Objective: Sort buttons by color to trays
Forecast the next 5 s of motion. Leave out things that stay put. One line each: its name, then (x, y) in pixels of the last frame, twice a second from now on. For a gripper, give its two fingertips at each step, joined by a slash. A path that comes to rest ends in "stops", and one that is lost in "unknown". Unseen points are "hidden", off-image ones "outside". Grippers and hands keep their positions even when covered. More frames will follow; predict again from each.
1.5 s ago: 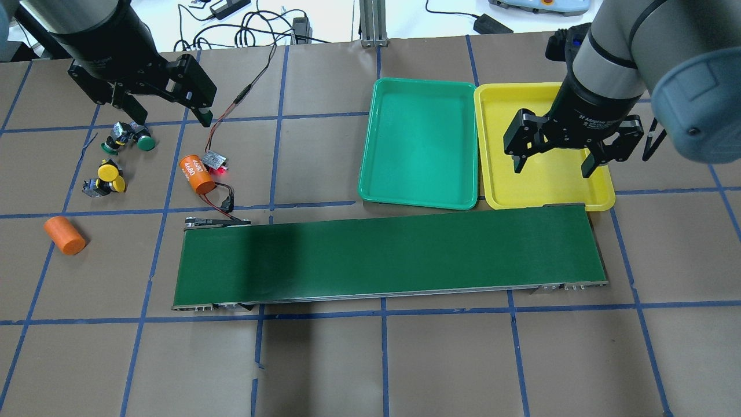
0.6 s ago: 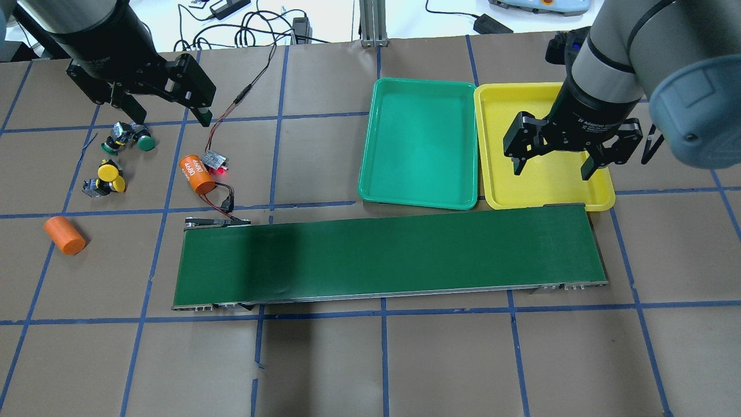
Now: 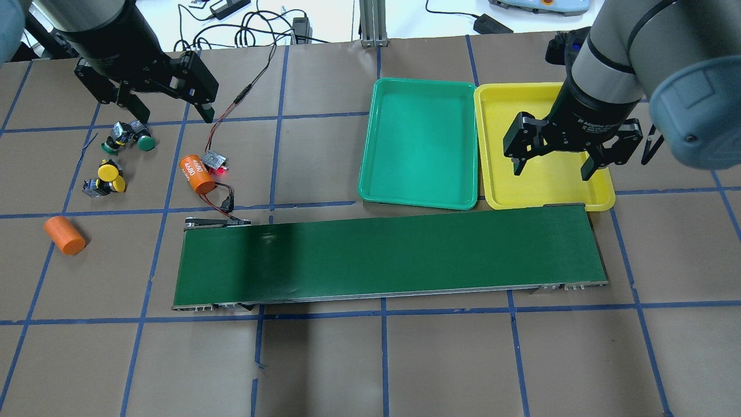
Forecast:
orange cylinder labeled 4680: (197, 174) (197, 174) (197, 174) (196, 173) (193, 170) (191, 168) (187, 176) (181, 196) (175, 216) (198, 240) (209, 250)
robot's left gripper: (150, 119)/(209, 118) (161, 117)/(217, 113) (154, 111)/(200, 104) (158, 147)/(197, 137) (173, 171)/(210, 160) (187, 171)/(206, 165) (170, 162)/(192, 154) (145, 172)/(169, 161) (161, 220)/(182, 203) (180, 253)/(195, 231) (200, 267)/(211, 244)

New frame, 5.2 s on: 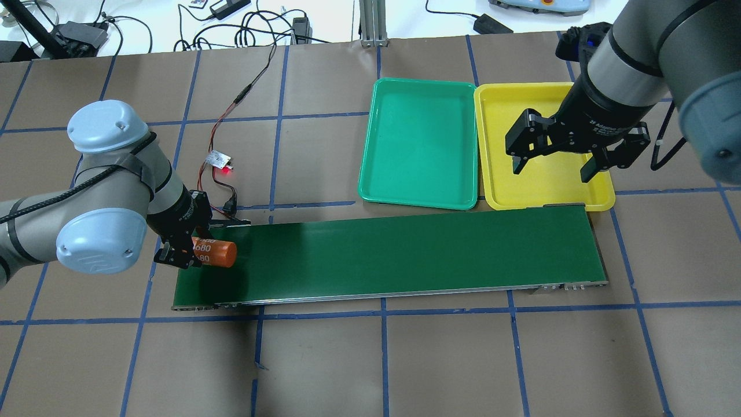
orange cylinder labeled 4680: (212, 251) (201, 255) (208, 252) (215, 251) (223, 251) (233, 251) (244, 250) (254, 250) (263, 250) (271, 249) (279, 249)
plain orange cylinder: hidden hidden (65, 235) (65, 235) (65, 235) (67, 236) (69, 236) (70, 224) (94, 208) (170, 207) (201, 232)
robot's left gripper: (197, 263)/(208, 241) (180, 263)/(198, 229) (168, 245)/(193, 205) (69, 234)/(106, 198) (19, 228)/(59, 199) (42, 236)/(79, 211) (57, 249)/(92, 225) (64, 241)/(83, 227) (91, 220)/(110, 203) (183, 227)/(195, 206) (213, 256)/(223, 234)

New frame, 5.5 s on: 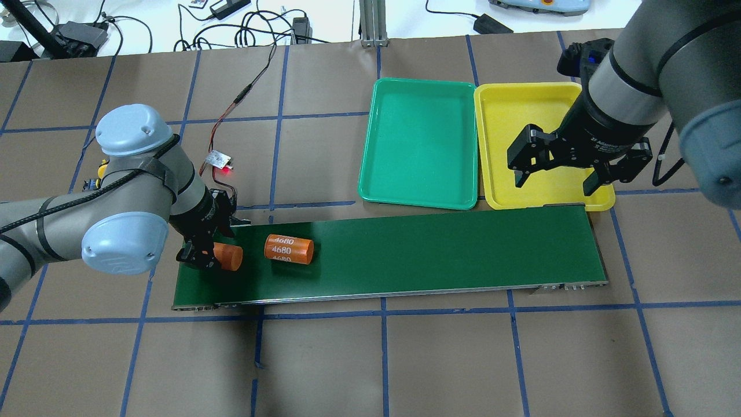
orange cylinder labeled 4680: (289, 249) (299, 248) (308, 248) (316, 247) (323, 247) (330, 247) (343, 246) (352, 245) (360, 244) (369, 244) (378, 244)
plain orange cylinder: (218, 255) (225, 257) (236, 254) (243, 252) (251, 251) (259, 250) (271, 250) (279, 252) (287, 254) (296, 252) (304, 251)
yellow push button: (108, 171) hidden (108, 171) (108, 171) (108, 171) (108, 171) (100, 171) (119, 175) (141, 179) (182, 214) (207, 233)
robot's left gripper: (219, 263)/(230, 237) (200, 241)/(219, 204) (109, 191)/(139, 159) (66, 170)/(99, 141) (74, 182)/(104, 153) (87, 190)/(116, 162) (98, 188)/(118, 169) (103, 180)/(116, 167) (150, 200)/(163, 185) (188, 233)/(197, 216) (214, 253)/(219, 236)

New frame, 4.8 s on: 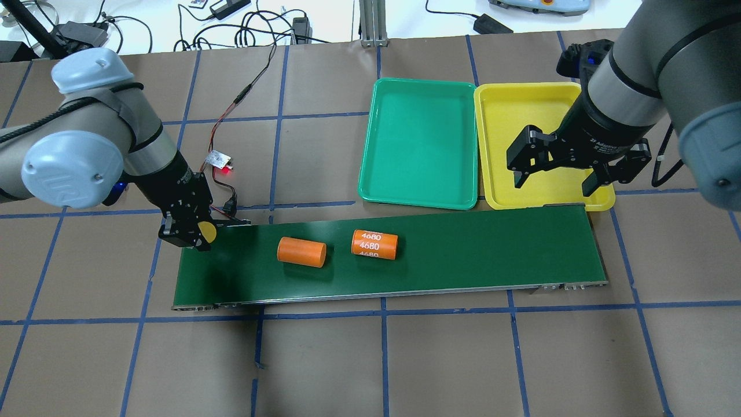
orange cylinder labeled 4680: (374, 244) (384, 243) (391, 243) (399, 244) (407, 247) (415, 248) (424, 248) (433, 248) (440, 247) (448, 247) (457, 246)
plain orange cylinder: (301, 251) (310, 251) (318, 251) (326, 251) (335, 251) (343, 251) (351, 250) (360, 250) (367, 249) (374, 248) (383, 248)
yellow push button: (200, 228) (211, 241) (224, 253) (238, 258) (247, 258) (255, 258) (263, 257) (272, 256) (279, 256) (286, 255) (295, 255)
yellow push button: hidden hidden hidden (104, 190) (104, 190) (104, 190) (104, 190) (102, 195) (98, 200) (120, 200) (159, 214)
robot's left gripper: (206, 248)/(212, 232) (222, 259)/(226, 243) (212, 266)/(219, 242) (192, 245)/(208, 207) (98, 213)/(130, 177) (60, 182)/(92, 152) (78, 190)/(102, 160) (87, 214)/(108, 184) (90, 209)/(100, 195) (115, 205)/(123, 193) (182, 234)/(188, 221)

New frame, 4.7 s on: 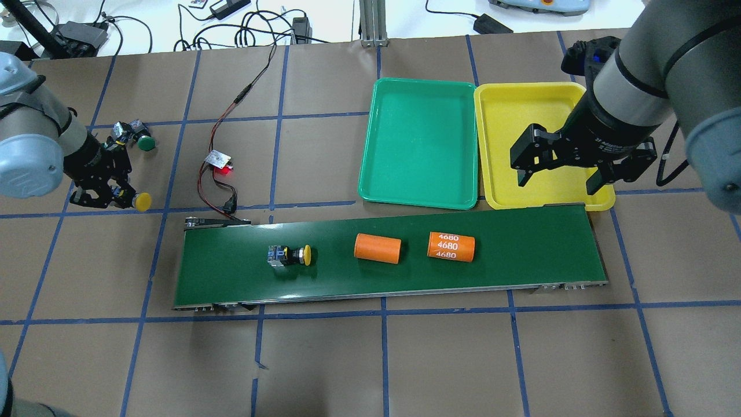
orange cylinder labeled 4680: (452, 247) (460, 246) (469, 246) (479, 245) (488, 244) (498, 244) (507, 243) (515, 243) (523, 242) (532, 242) (541, 241)
plain orange cylinder: (377, 248) (386, 247) (395, 247) (405, 247) (415, 246) (424, 246) (432, 245) (441, 244) (449, 244) (458, 245) (466, 246)
yellow push button: (289, 255) (298, 254) (306, 254) (315, 254) (326, 254) (335, 253) (343, 253) (352, 252) (360, 251) (368, 251) (377, 250)
yellow push button: (132, 199) (175, 222) (219, 245) (244, 255) (252, 255) (261, 255) (269, 254) (278, 254) (286, 253) (293, 252) (303, 251)
robot's left gripper: (141, 213)/(149, 201) (201, 244)/(207, 230) (225, 257)/(229, 242) (217, 261)/(228, 226) (148, 215)/(165, 173) (86, 146)/(112, 111) (56, 122)/(80, 91) (77, 135)/(92, 104) (96, 146)/(106, 113) (110, 149)/(117, 119) (118, 141)/(121, 125)
robot's right gripper: (523, 181)/(586, 189) (523, 182)/(586, 191) (521, 186)/(583, 194) (521, 181)/(583, 190) (524, 175)/(585, 183) (524, 169)/(584, 188) (527, 166)/(584, 197) (530, 167)/(582, 205) (532, 174)/(575, 218) (532, 175)/(572, 221) (535, 175)/(571, 224)

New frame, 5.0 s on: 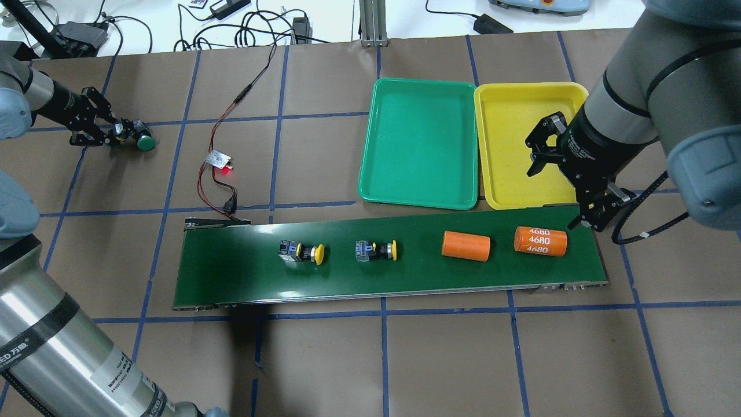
orange cylinder labeled 4680: (541, 241) (550, 241) (559, 240) (569, 240) (578, 239) (588, 239) (609, 246) (632, 256) (651, 271) stops
plain orange cylinder: (465, 246) (475, 245) (484, 244) (493, 243) (503, 243) (512, 242) (521, 242) (530, 241) (537, 242) (549, 241) (561, 240)
yellow push button: (376, 250) (385, 250) (394, 249) (403, 249) (412, 248) (422, 248) (431, 247) (440, 247) (446, 247) (453, 239) (459, 231)
yellow push button: (302, 251) (311, 251) (320, 251) (329, 250) (338, 250) (346, 249) (355, 249) (364, 249) (372, 248) (382, 247) (393, 247)
green push button: (117, 134) (141, 153) (165, 171) (186, 191) (200, 216) (214, 241) (225, 250) (235, 255) (244, 254) (254, 253) (264, 253)
robot's left gripper: (118, 141)/(121, 126) (111, 133)/(115, 117) (135, 155)/(142, 139) (196, 210)/(202, 192) (219, 246)/(227, 227) (210, 257)/(218, 238) (204, 259)/(219, 227) (131, 200)/(156, 161) (93, 134)/(120, 103) (99, 120)/(124, 92) (121, 142)/(145, 116)
robot's right gripper: (535, 175)/(572, 223) (534, 176)/(559, 227) (530, 187)/(551, 239) (504, 185)/(525, 235) (485, 191)/(506, 238) (465, 193)/(486, 238) (452, 197)/(471, 240) (444, 209)/(462, 250) (443, 218)/(460, 258) (448, 221)/(463, 258) (454, 224)/(460, 239)

